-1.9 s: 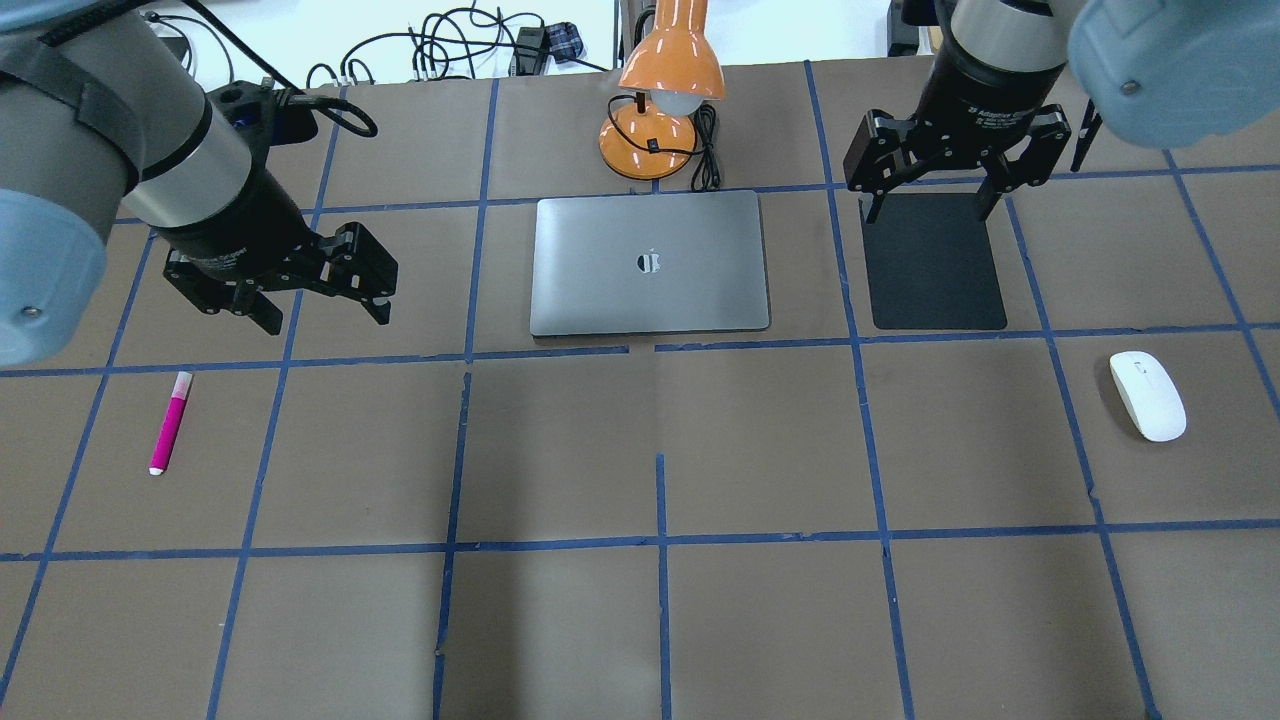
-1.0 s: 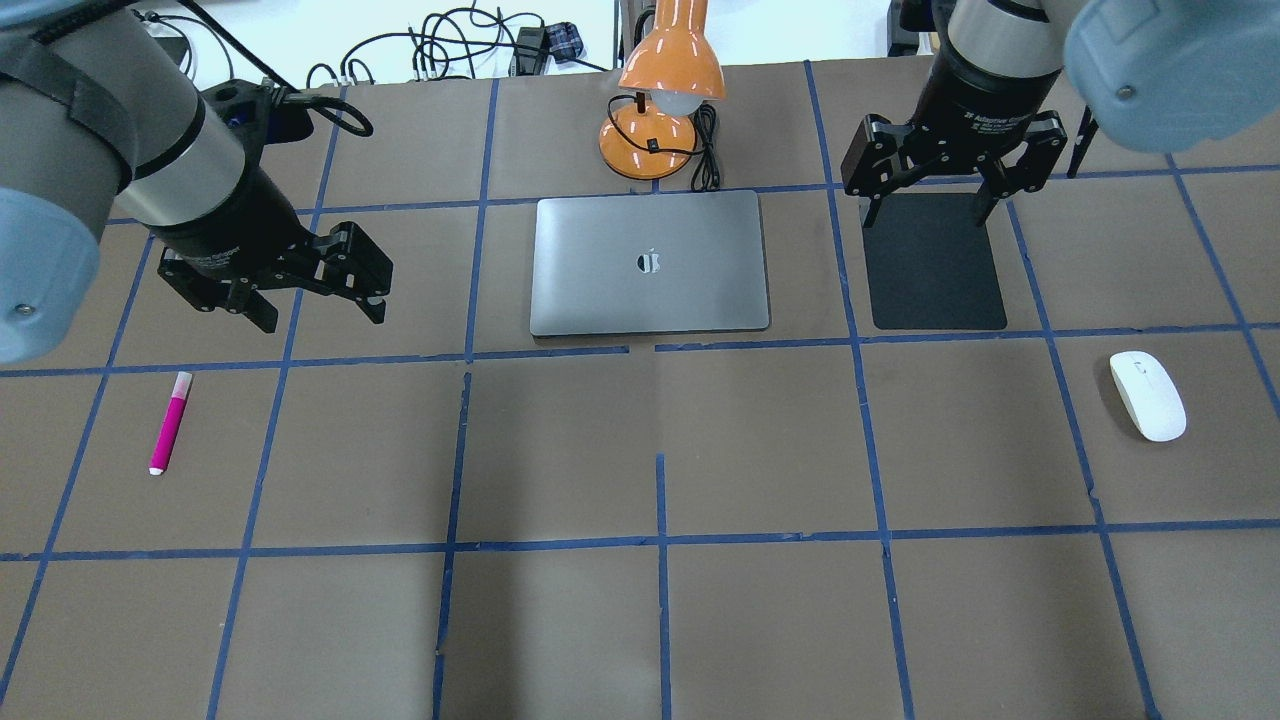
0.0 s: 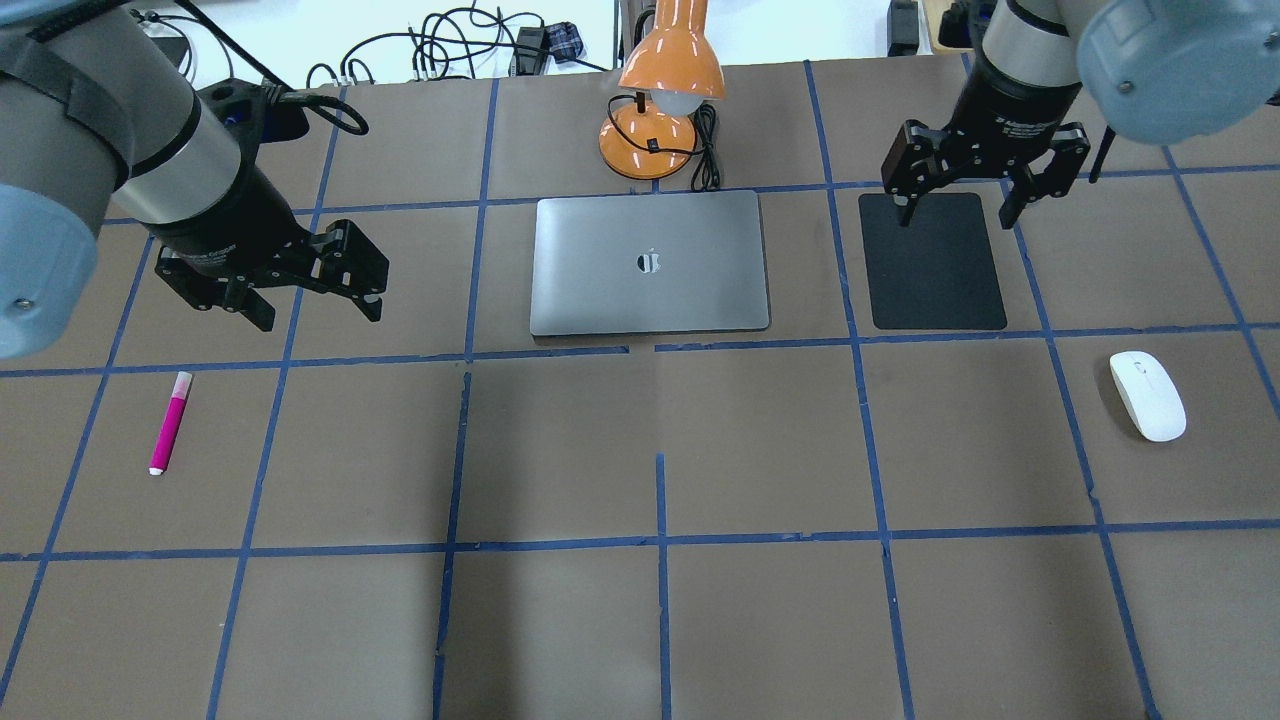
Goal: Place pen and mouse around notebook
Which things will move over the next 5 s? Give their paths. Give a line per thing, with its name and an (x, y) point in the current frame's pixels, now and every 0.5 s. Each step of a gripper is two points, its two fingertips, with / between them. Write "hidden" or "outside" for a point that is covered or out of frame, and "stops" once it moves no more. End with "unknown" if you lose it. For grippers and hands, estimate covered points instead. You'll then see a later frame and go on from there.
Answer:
pink marker pen: (170, 422) (170, 422) (170, 422) (170, 422) (170, 422) (170, 422) (170, 422) (170, 422) (172, 412) (177, 383) (259, 338)
white computer mouse: (1148, 394) (1148, 394) (1148, 394) (1148, 394) (1148, 394) (1148, 394) (1153, 394) (1141, 327) (1061, 251) (970, 236) (935, 246)
robot's left gripper: (277, 323)/(375, 314) (203, 337)/(294, 318) (108, 369)/(187, 353) (119, 393)/(188, 385) (122, 406)/(186, 398) (141, 414)/(195, 408) (156, 418)/(191, 414) (159, 422)/(185, 419) (165, 422)/(177, 420) (165, 395)/(177, 393) (220, 324)/(234, 321)
robot's right gripper: (908, 220)/(1002, 223) (1028, 258)/(1116, 244) (1085, 328)/(1166, 315) (1102, 359)/(1179, 352) (1105, 381)/(1180, 375) (1118, 396)/(1192, 390) (1124, 399)/(1178, 395) (1129, 344)/(1180, 339) (1006, 232)/(1055, 227) (922, 223)/(966, 223) (911, 253)/(955, 255)

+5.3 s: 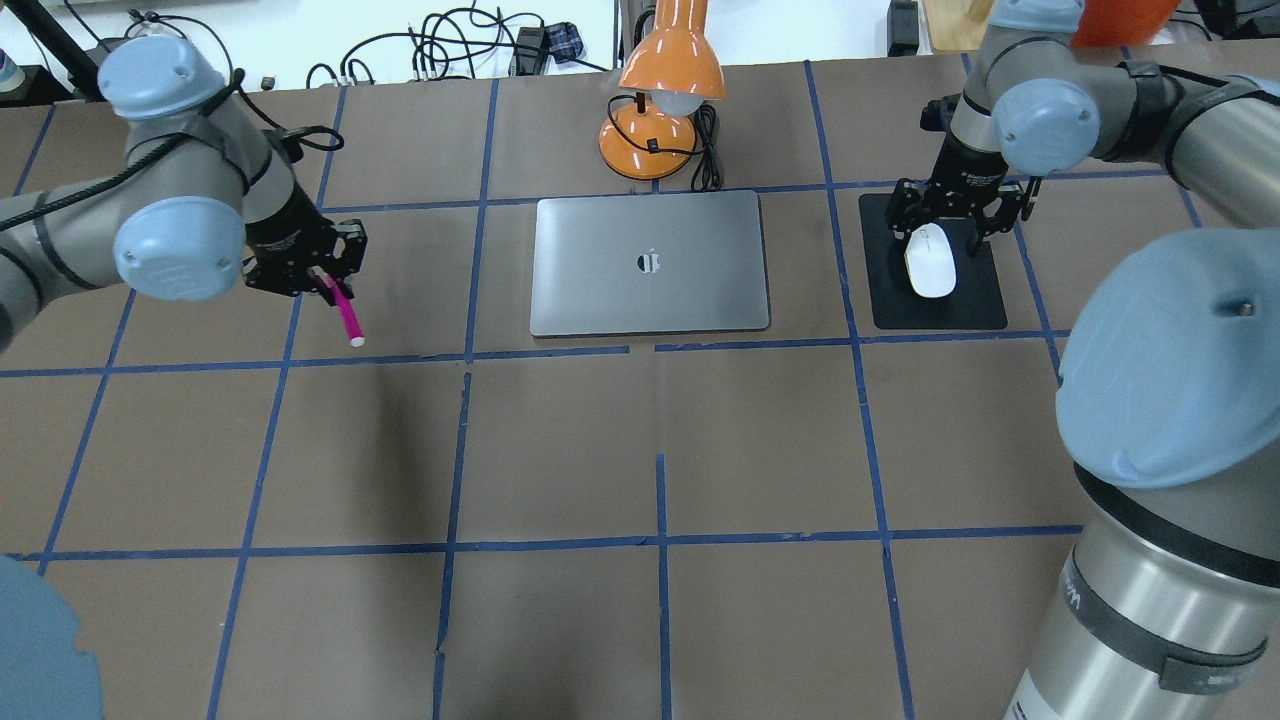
pink marker pen: (338, 304) (471, 326) (577, 356) (606, 374) (635, 386) (655, 391) stops
robot's left gripper: (333, 301)/(346, 295) (475, 315)/(485, 306) (563, 358)/(571, 348) (598, 380)/(602, 368) (630, 392)/(633, 380) (649, 400)/(651, 388) (653, 402)/(656, 387) (638, 399)/(656, 357) (555, 349)/(606, 298) (423, 268)/(503, 245) (356, 237)/(448, 222)
robot's right gripper: (904, 250)/(965, 252) (920, 209)/(992, 210) (900, 175)/(988, 164) (914, 181)/(1020, 165) (869, 180)/(965, 166) (875, 175)/(972, 160) (877, 186)/(974, 170) (877, 186)/(975, 171) (881, 184)/(980, 171) (872, 180)/(973, 177) (872, 185)/(972, 183)

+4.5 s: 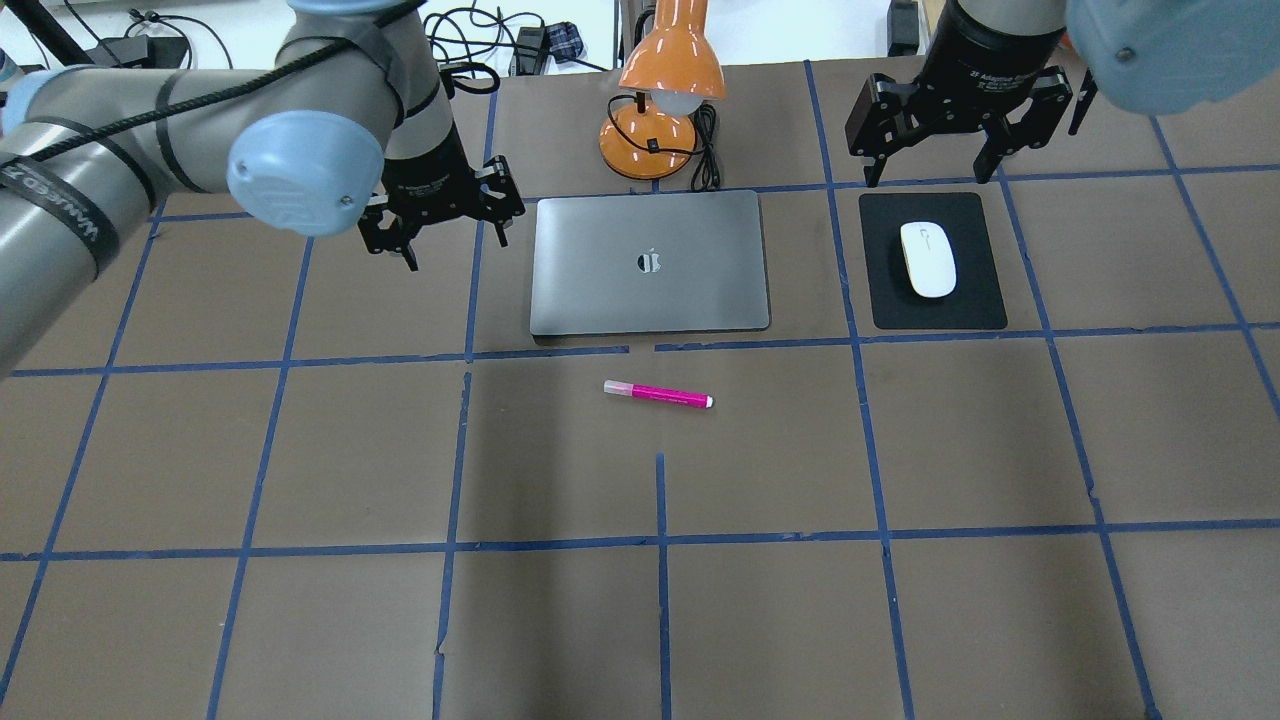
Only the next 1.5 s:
robot's left gripper: (419, 266)/(500, 244) (355, 237)/(448, 221) (327, 239)/(420, 234) (287, 243)/(378, 241)

